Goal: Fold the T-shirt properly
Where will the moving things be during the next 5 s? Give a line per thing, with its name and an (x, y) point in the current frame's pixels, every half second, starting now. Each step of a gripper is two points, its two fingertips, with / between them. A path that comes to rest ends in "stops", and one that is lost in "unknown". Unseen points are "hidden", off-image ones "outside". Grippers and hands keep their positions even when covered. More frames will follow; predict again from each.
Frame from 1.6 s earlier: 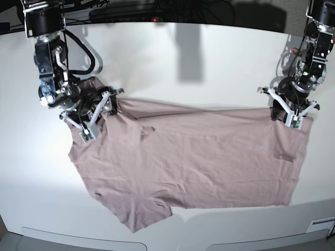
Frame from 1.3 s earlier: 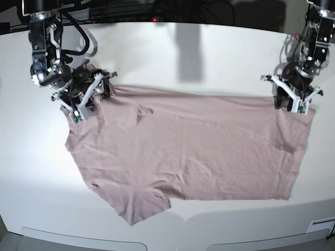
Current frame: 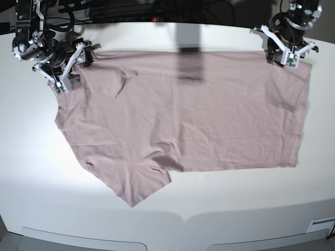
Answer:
robot's left gripper: (271, 58)/(261, 54) (273, 60)/(263, 56) (276, 82)/(264, 77) (288, 148)/(276, 143) (298, 176)/(287, 173) (289, 155)/(279, 153) (273, 155)/(269, 154) (278, 155)/(277, 155) stops
robot's right gripper: (85, 58)/(70, 65) (85, 64)/(70, 73) (87, 78)/(71, 88) (83, 138)/(66, 146) (83, 149)/(68, 154) (84, 151)/(68, 155) (85, 152)/(69, 157) (78, 161)/(62, 165) (78, 178)/(61, 180) (86, 160)/(70, 162) (86, 159)/(70, 161)

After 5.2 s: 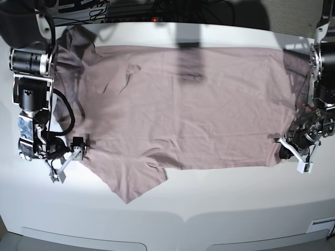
pink T-shirt: (172, 108) (172, 108) (167, 109) (164, 117) (161, 123) (160, 123) (160, 119) (161, 111) (162, 102) (160, 95) (159, 93)
robot's left gripper: (278, 156)/(277, 156) (278, 157)/(277, 157) (278, 160)/(277, 160) (276, 174)/(275, 174) (272, 168)/(271, 168) (275, 163)/(274, 162) (276, 171)/(275, 171) (294, 157)/(293, 157) (295, 141)/(294, 141) (291, 113)/(290, 112) (289, 94)/(288, 94)
robot's right gripper: (87, 155)/(72, 156) (94, 148)/(81, 149) (71, 150)/(70, 150) (69, 167)/(68, 167) (61, 177)/(61, 177) (66, 166)/(66, 167) (59, 157)/(58, 158) (55, 148)/(54, 148) (42, 136)/(41, 137) (43, 114)/(43, 114) (48, 88)/(48, 89)

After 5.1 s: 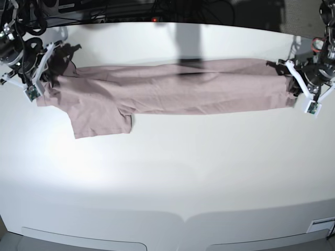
pink T-shirt: (159, 93) (158, 86) (158, 86) (158, 87) (159, 96) (164, 112) (167, 119) (169, 119) (172, 119) stops
robot's left gripper: (288, 89)/(287, 89) (291, 89)/(290, 89) (296, 102)/(283, 96) (271, 96)/(259, 94) (269, 95)/(259, 94) (271, 114)/(261, 114) (276, 121)/(266, 121) (300, 145)/(286, 143) (314, 132)/(294, 130) (312, 111)/(297, 110) (282, 110)/(270, 110)
robot's right gripper: (52, 81)/(51, 81) (59, 59)/(49, 65) (70, 76)/(57, 85) (86, 96)/(73, 101) (88, 93)/(77, 94) (101, 119)/(90, 121) (99, 137)/(88, 140) (85, 163)/(72, 168) (85, 161)/(72, 166) (87, 160)/(74, 165) (88, 161)/(75, 166)

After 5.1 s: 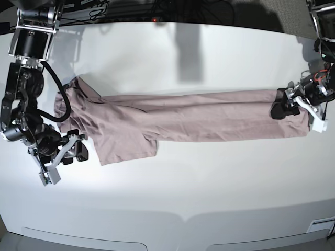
pink T-shirt: (172, 119) (181, 120) (186, 120) (173, 120) (161, 120) (153, 120) stops
robot's left gripper: (283, 111)/(270, 111) (283, 109)/(283, 109) (298, 128)/(298, 128) (246, 129)/(245, 129) (211, 128)/(211, 128) (185, 116)/(176, 111) (166, 117)/(157, 111) (164, 141)/(156, 133) (215, 130)/(207, 124) (213, 115)/(205, 110) (183, 120)/(175, 116)
robot's right gripper: (88, 160)/(75, 165) (88, 159)/(75, 164) (87, 165)/(74, 170) (86, 169)/(73, 174) (86, 169)/(73, 174) (86, 169)/(73, 174) (86, 169)/(73, 174) (86, 168)/(73, 174) (86, 168)/(73, 173) (86, 168)/(73, 173) (95, 168)/(82, 173)

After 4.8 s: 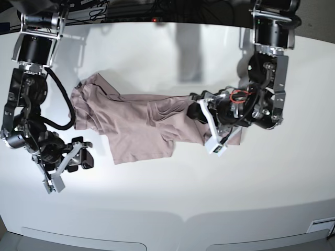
robot's left gripper: (196, 116)/(189, 112) (187, 137)/(179, 132) (163, 140)/(155, 136) (174, 157)/(166, 150) (188, 126)/(179, 120) (179, 118)/(172, 112) (157, 139)/(150, 134) (153, 169)/(146, 162) (190, 127)/(184, 120) (199, 123)/(193, 117) (197, 112)/(192, 108)
robot's right gripper: (91, 168)/(78, 173) (96, 167)/(83, 172) (95, 167)/(83, 172) (95, 167)/(82, 172) (95, 167)/(82, 172) (95, 166)/(82, 171) (93, 165)/(79, 169) (52, 123)/(34, 122) (73, 112)/(61, 108) (98, 119)/(85, 117) (91, 125)/(90, 125)

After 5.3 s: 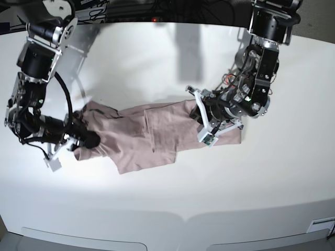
pink T-shirt: (157, 131) (180, 134) (203, 132) (216, 124) (217, 120) (218, 115) (218, 112) (217, 113) (215, 115) (215, 110) (215, 101)
robot's left gripper: (197, 113)/(192, 109) (208, 146)/(202, 142) (277, 171)/(271, 167) (297, 170)/(291, 167) (295, 170)/(289, 166) (295, 170)/(289, 166) (271, 153)/(264, 151) (228, 120)/(221, 118) (227, 111)/(221, 109) (248, 131)/(242, 128) (237, 131)/(231, 128)
robot's right gripper: (92, 147)/(91, 147) (130, 179)/(129, 178) (191, 175)/(190, 175) (224, 133)/(223, 134) (229, 131)/(228, 131) (263, 107)/(256, 115) (218, 165)/(207, 173) (211, 155)/(200, 162) (196, 128)/(188, 137) (173, 108)/(166, 118) (185, 73)/(179, 85)

